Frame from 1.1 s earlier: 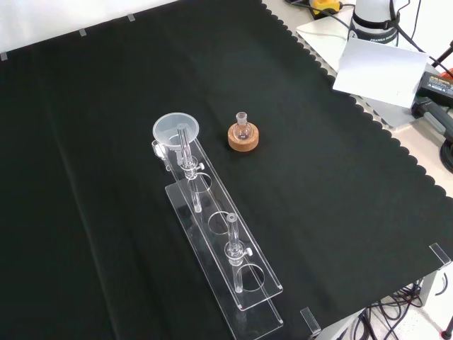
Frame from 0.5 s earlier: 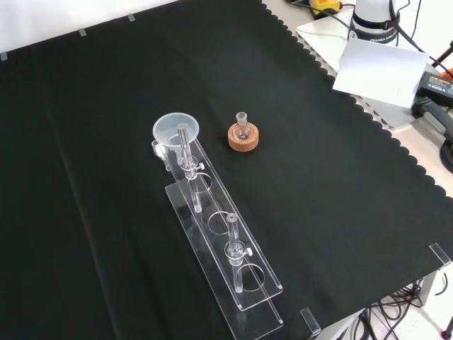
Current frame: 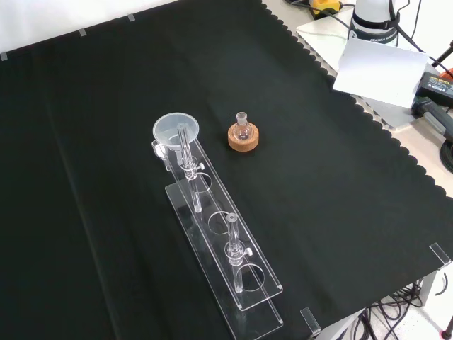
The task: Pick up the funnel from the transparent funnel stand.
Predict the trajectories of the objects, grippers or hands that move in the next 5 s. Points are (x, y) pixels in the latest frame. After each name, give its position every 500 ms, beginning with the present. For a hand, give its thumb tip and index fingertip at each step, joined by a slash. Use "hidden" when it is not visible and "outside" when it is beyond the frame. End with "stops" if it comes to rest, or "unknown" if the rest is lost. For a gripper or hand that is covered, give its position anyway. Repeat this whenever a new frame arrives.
five-fingered robot hand: outside outside outside (188, 43)/(130, 36) (204, 77)/(136, 72) (211, 109)/(137, 112) (213, 124)/(140, 133) (213, 127)/(141, 137) (211, 131)/(143, 143) (210, 135)/(143, 147) (207, 139)/(145, 150)

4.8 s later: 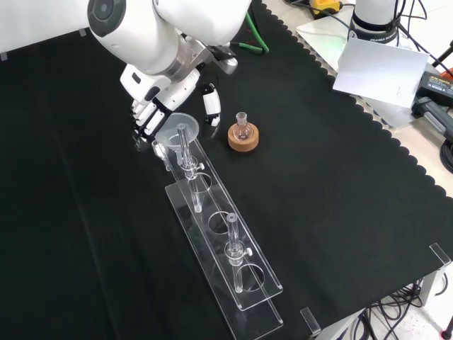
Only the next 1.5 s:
translucent plastic funnel: (176, 134) (176, 134) (177, 113) (177, 101)
five-fingered robot hand: (210, 138)/(143, 150) (204, 140)/(149, 149) (203, 120)/(146, 122) (203, 108)/(145, 106)

